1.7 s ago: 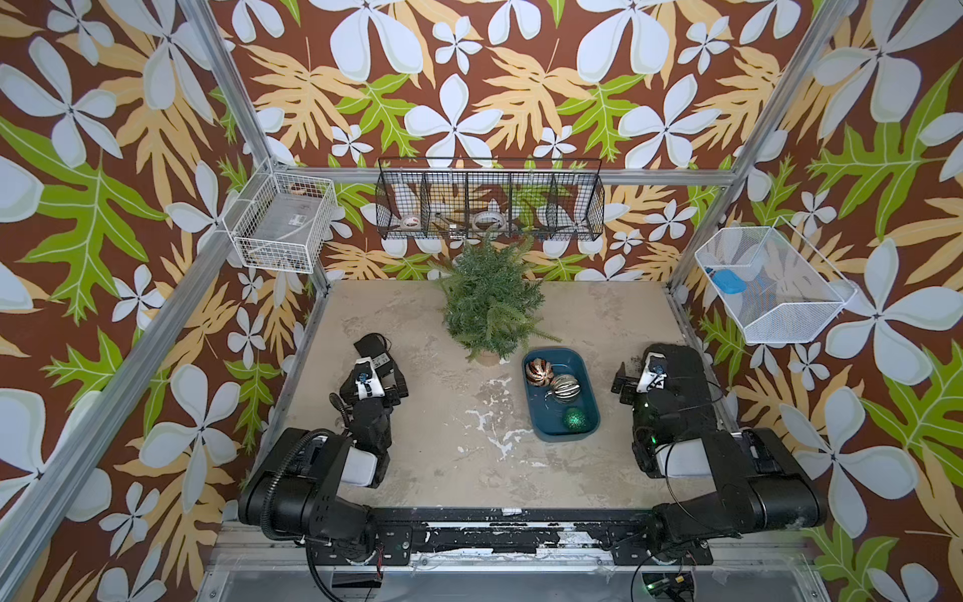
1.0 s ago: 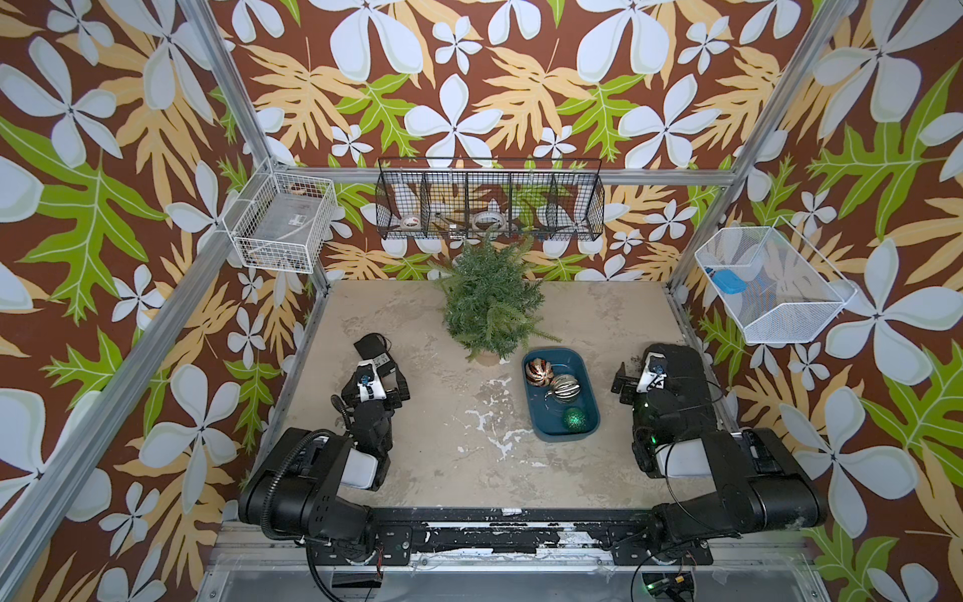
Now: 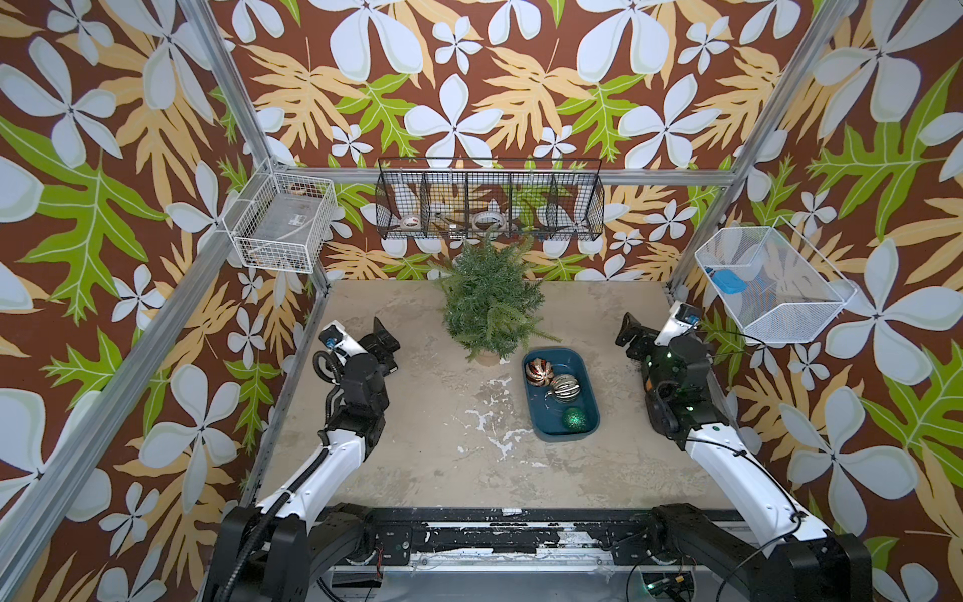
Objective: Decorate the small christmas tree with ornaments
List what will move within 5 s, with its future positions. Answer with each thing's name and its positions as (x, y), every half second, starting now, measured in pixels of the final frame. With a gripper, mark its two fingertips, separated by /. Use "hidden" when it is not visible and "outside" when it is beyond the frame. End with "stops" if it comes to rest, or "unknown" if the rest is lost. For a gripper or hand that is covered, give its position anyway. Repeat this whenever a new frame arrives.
gold striped ball ornament: (564, 387) (564, 387) (564, 387) (559, 394) (551, 410) (552, 417) stops
robot's left gripper: (340, 342)/(375, 320) (389, 372)/(414, 357) (406, 390)/(429, 377) (408, 392)/(430, 378) (410, 393)/(432, 379) stops
robot's right gripper: (629, 315)/(667, 328) (579, 359)/(606, 366) (557, 377)/(582, 386) (547, 381)/(574, 390) (544, 383)/(573, 388) (538, 395)/(568, 389) (540, 417)/(570, 404) (544, 417)/(573, 403) (546, 399)/(580, 391) (544, 410)/(576, 396) (541, 412)/(570, 396)

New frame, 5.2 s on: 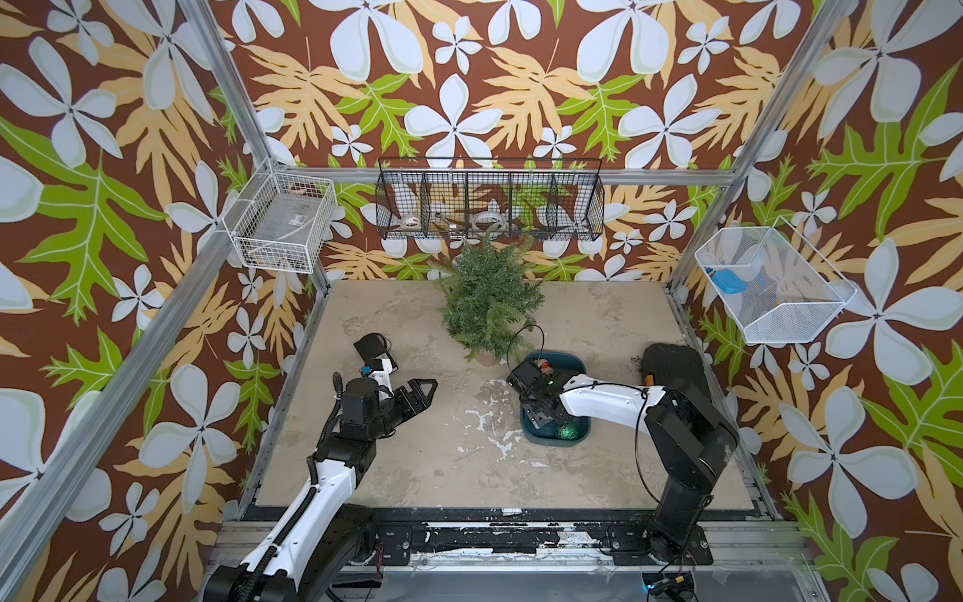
gold striped ball ornament: (542, 415) (547, 404) (558, 360) (558, 336) (557, 327) (539, 324) (522, 316) (510, 307) (506, 303) stops
robot's left gripper: (415, 396)/(436, 383) (415, 396)/(436, 383) (418, 381)/(437, 371) (433, 363)/(446, 361) (476, 366)/(488, 370) (490, 363)/(501, 371) (472, 353)/(486, 361) stops
robot's right gripper: (541, 412)/(567, 397) (538, 401)/(564, 389) (547, 352)/(575, 350) (541, 325)/(564, 325) (538, 320)/(559, 319) (521, 316)/(539, 315) (503, 307)/(522, 307) (492, 299)/(510, 301) (487, 297)/(504, 299) stops

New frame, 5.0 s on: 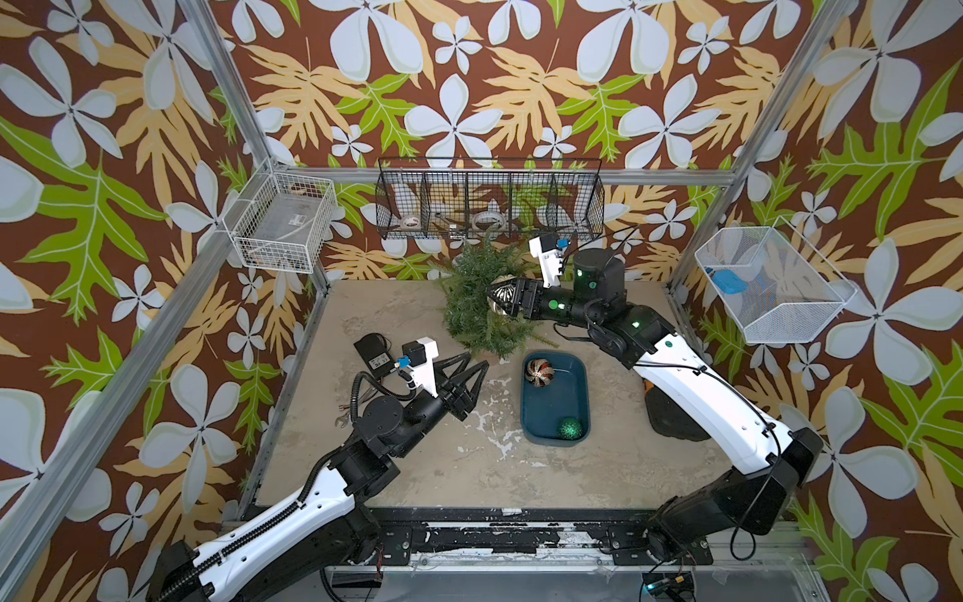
gold striped ball ornament: (504, 296) (503, 299) (510, 301) (515, 303) (517, 305) (519, 307) (518, 308) (521, 312) (522, 324) (515, 341) (508, 349)
robot's left gripper: (470, 355)/(487, 363) (468, 355)/(485, 364) (472, 353)/(494, 363) (484, 337)/(503, 343) (489, 330)/(507, 334) (494, 317)/(511, 320) (499, 314)/(501, 315) stops
robot's right gripper: (487, 290)/(506, 292) (485, 295)/(505, 297) (494, 295)/(514, 298) (495, 295)/(514, 298) (498, 299)/(517, 303) (501, 295)/(519, 300) (501, 298)/(519, 304) (505, 299)/(523, 306) (508, 313)/(525, 320) (515, 323)/(532, 332) (528, 337)/(543, 345)

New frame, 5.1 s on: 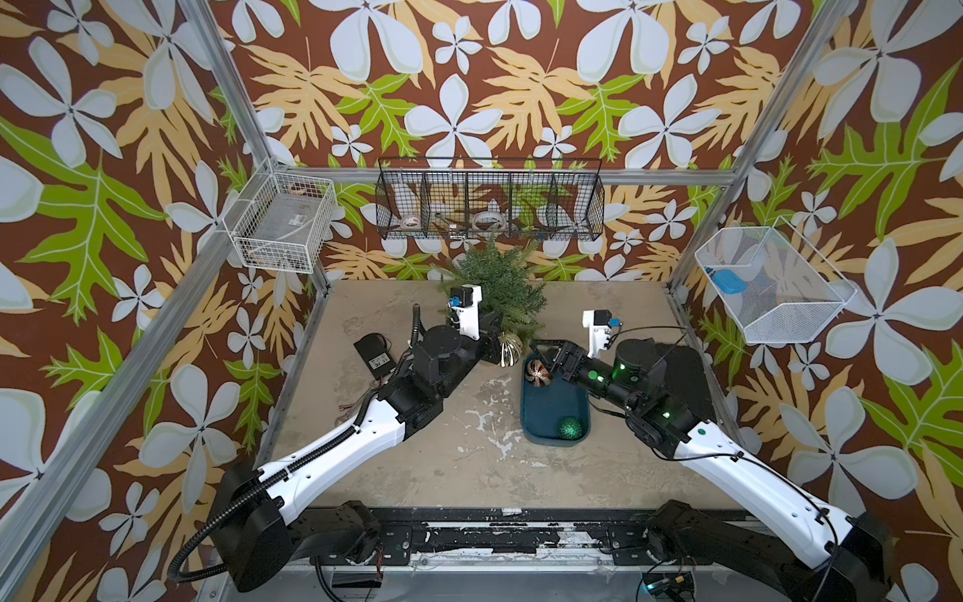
red and gold ball ornament: (539, 372) (539, 372) (539, 372) (539, 372) (539, 372) (540, 372) (542, 372) hidden hidden (546, 370) (555, 360)
robot's left gripper: (501, 313)/(503, 314) (491, 313)/(511, 318) (471, 326)/(498, 334) (428, 389)/(462, 393) (424, 413)/(455, 412) (423, 413)/(454, 412) (423, 413)/(454, 412) (423, 413)/(454, 412) (422, 413)/(454, 412) (422, 413)/(453, 413) (425, 402)/(457, 402)
robot's right gripper: (532, 343)/(547, 351) (542, 348)/(559, 356) (559, 355)/(583, 360) (557, 377)/(588, 378) (537, 376)/(570, 379) (527, 367)/(557, 372) (536, 369)/(563, 375) (532, 366)/(561, 371) (532, 370)/(560, 374) (535, 370)/(561, 374) (543, 359)/(568, 361)

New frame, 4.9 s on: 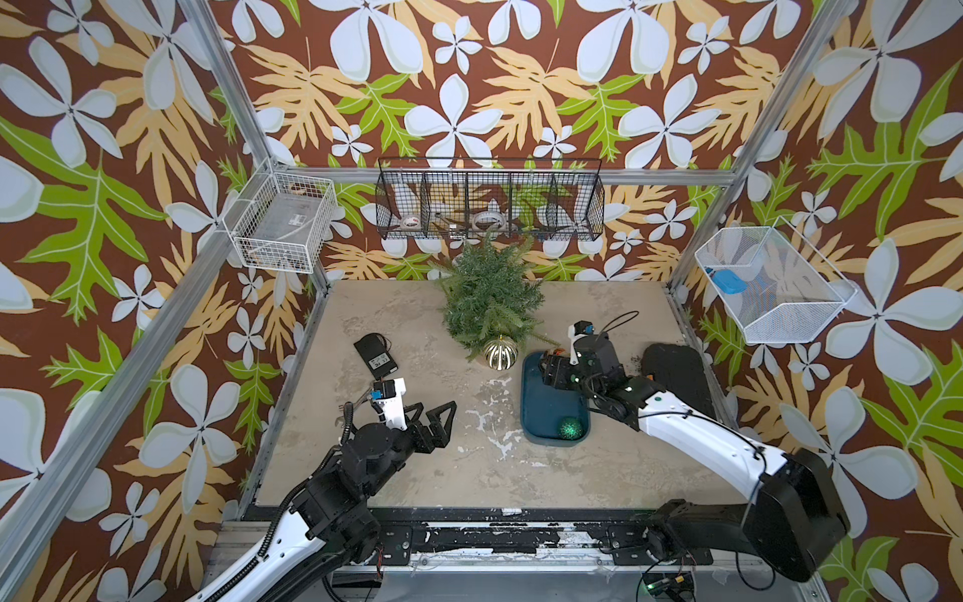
red and gold ball ornament: (555, 363) (554, 350) (546, 348) (539, 354) (537, 356) (539, 358) (539, 358) (531, 356) (513, 348) (495, 340) (486, 331)
robot's left gripper: (424, 406)/(455, 405) (438, 386)/(465, 388) (452, 369)/(466, 370) (475, 367)/(484, 375) (497, 365)/(504, 378) (508, 362)/(514, 376) (512, 363)/(516, 376) (511, 370)/(512, 371) (490, 361)/(490, 362) (466, 351)/(467, 351) (455, 341)/(455, 342)
robot's right gripper: (541, 363)/(566, 366) (543, 351)/(565, 348) (534, 355)/(548, 348) (531, 363)/(537, 353) (532, 365)/(533, 355) (534, 369)/(532, 358) (534, 367)/(531, 357) (534, 369)/(531, 359) (517, 364)/(518, 356) (487, 346)/(492, 340) (474, 332)/(483, 327)

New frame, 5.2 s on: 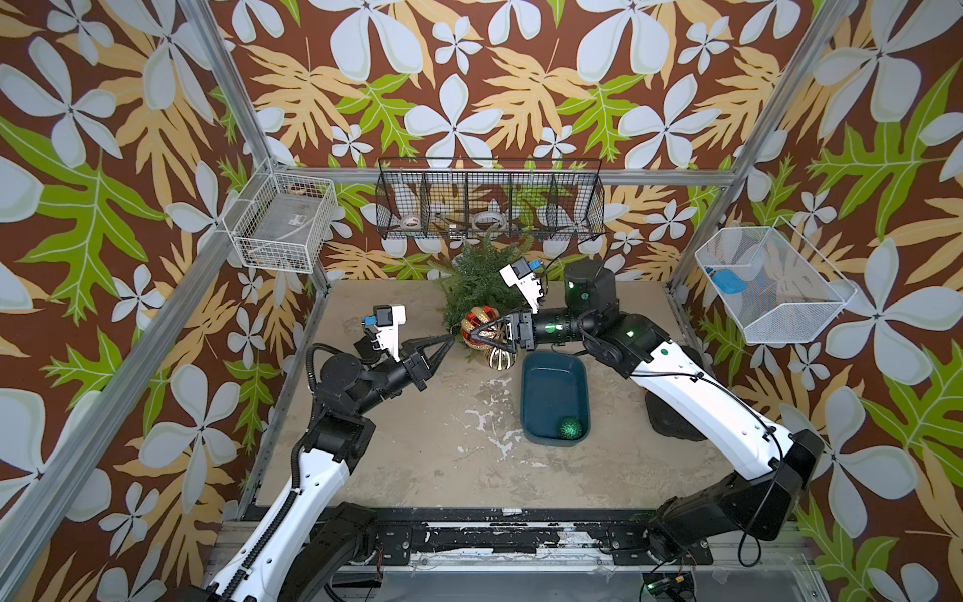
red and gold ball ornament: (481, 327) (480, 325) (475, 326) (470, 319) (463, 303) (455, 295) (449, 290) stops
robot's left gripper: (452, 337)/(453, 337) (456, 339)/(457, 340) (457, 343)/(457, 343) (455, 337)/(456, 337) (443, 319)/(443, 320) (437, 312)/(437, 312) (434, 304)/(435, 304) (429, 298)/(430, 298) stops
robot's right gripper: (472, 334)/(482, 329) (470, 332)/(480, 327) (465, 328)/(476, 323) (463, 329)/(475, 324) (450, 308)/(464, 304) (444, 301)/(459, 298) (439, 295)/(453, 293) stops

